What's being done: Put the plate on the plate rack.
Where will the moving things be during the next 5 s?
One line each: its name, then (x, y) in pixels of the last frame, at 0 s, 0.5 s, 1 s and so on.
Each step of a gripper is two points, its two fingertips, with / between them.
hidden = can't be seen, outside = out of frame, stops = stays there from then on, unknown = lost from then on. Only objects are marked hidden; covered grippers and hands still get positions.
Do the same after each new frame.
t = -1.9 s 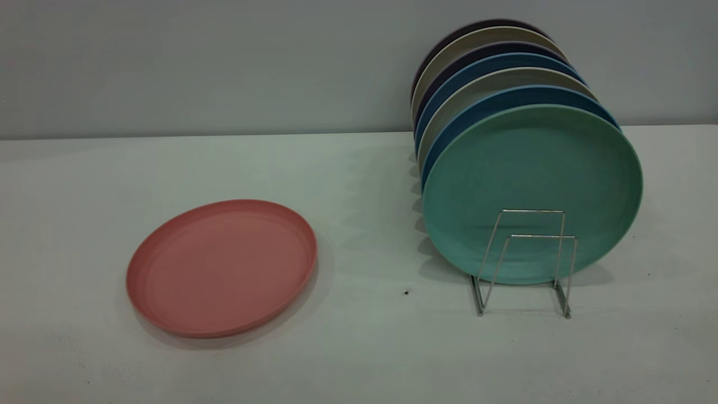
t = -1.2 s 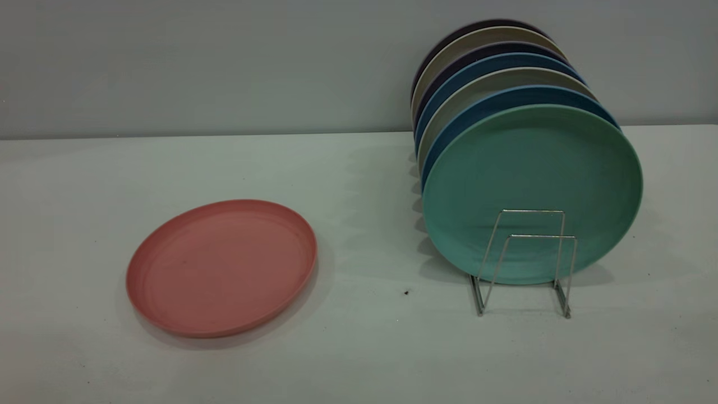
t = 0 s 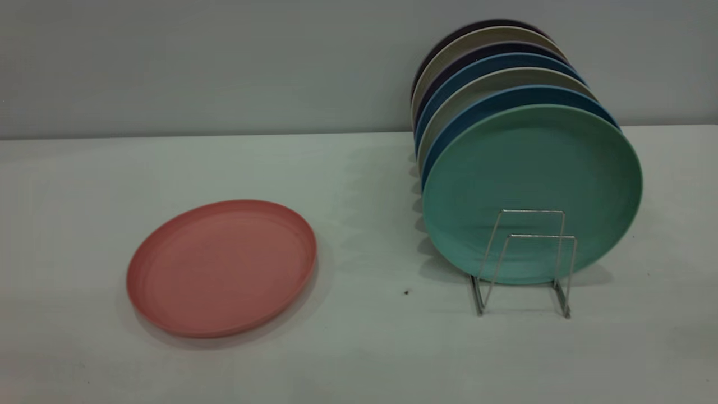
pink plate: (222, 268) (222, 268) (222, 268) (222, 268) (222, 268) (222, 268) (222, 268) (222, 268) (222, 268) (225, 264) (232, 195)
robot's left gripper: outside outside (39, 139)/(68, 127) (84, 230)/(106, 216) (74, 247)/(98, 234) (115, 265)/(138, 251) (112, 266)/(135, 252) (123, 288)/(146, 274) (130, 286)/(142, 279) (145, 273)/(145, 272) (154, 208)/(154, 207)

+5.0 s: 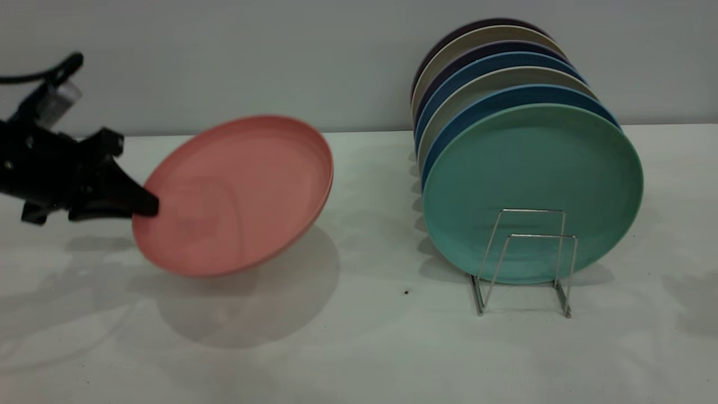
pink plate: (232, 195) (296, 184) (347, 181) (379, 191) (410, 200) (432, 210) (462, 212) (511, 178) (549, 144) (560, 111) (570, 83)
robot's left gripper: (154, 208)/(154, 207) (176, 172)/(176, 171) (274, 183)/(275, 183) (297, 192)/(297, 192) (306, 192)/(306, 192) (326, 200)/(327, 199) (342, 203)/(342, 203) (330, 153)/(355, 142) (287, 135)/(320, 118) (245, 78)/(274, 52) (245, 77)/(274, 50)
robot's right gripper: outside (682, 100)/(689, 120) (543, 143)/(554, 158) (526, 138)/(546, 164) (525, 136)/(549, 165) (479, 190)/(506, 215) (480, 213)/(491, 221) (500, 203)/(509, 207) (614, 133)/(621, 129) (623, 27)/(627, 13) (597, 53)/(599, 37)

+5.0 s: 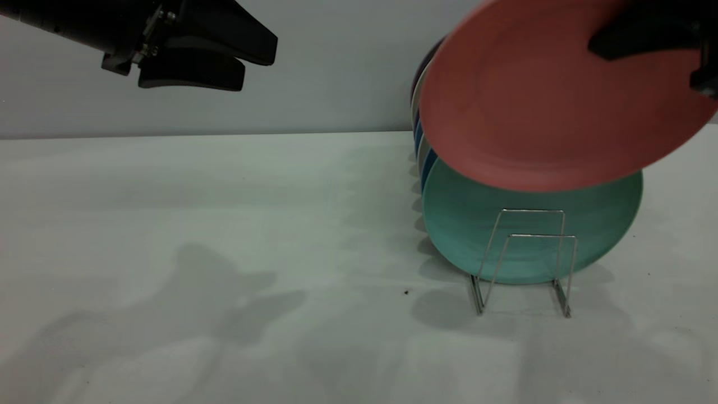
pink plate: (570, 81) (568, 107) (567, 132) (565, 158) (559, 175) (550, 181) (547, 191) (545, 199) stops
robot's right gripper: (598, 48)/(600, 32) (591, 77)/(591, 62) (586, 96)/(587, 82) (580, 129)/(580, 115) (573, 145)/(573, 131) (565, 153)/(566, 140) (561, 163)/(562, 151) (558, 171)/(558, 158) (556, 184)/(557, 149) (555, 184)/(557, 148) (552, 182)/(557, 139)

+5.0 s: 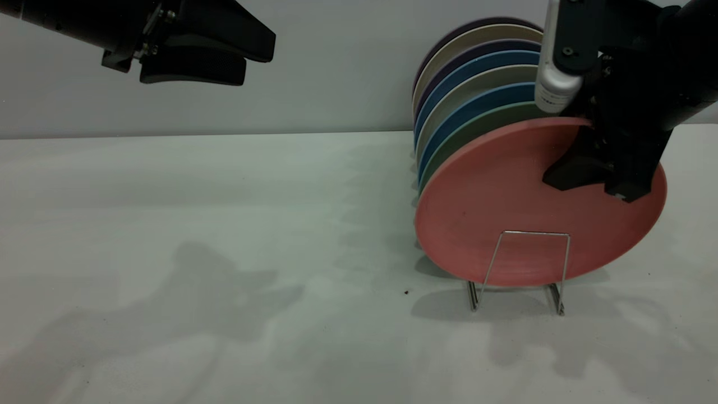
pink plate: (541, 202) (539, 201) (539, 210) stops
robot's left gripper: (246, 71)/(272, 47) (246, 71)/(272, 47) (246, 71)/(272, 47) (246, 71)/(272, 47) (246, 71)/(272, 47) (240, 70)/(266, 46) (214, 1)/outside outside outside outside outside
robot's right gripper: (552, 182)/(556, 141) (549, 181)/(556, 136) (552, 175)/(559, 131) (554, 172)/(555, 154) (554, 177)/(562, 131) (558, 135)/(571, 87) (564, 58)/(586, 15) outside outside outside outside

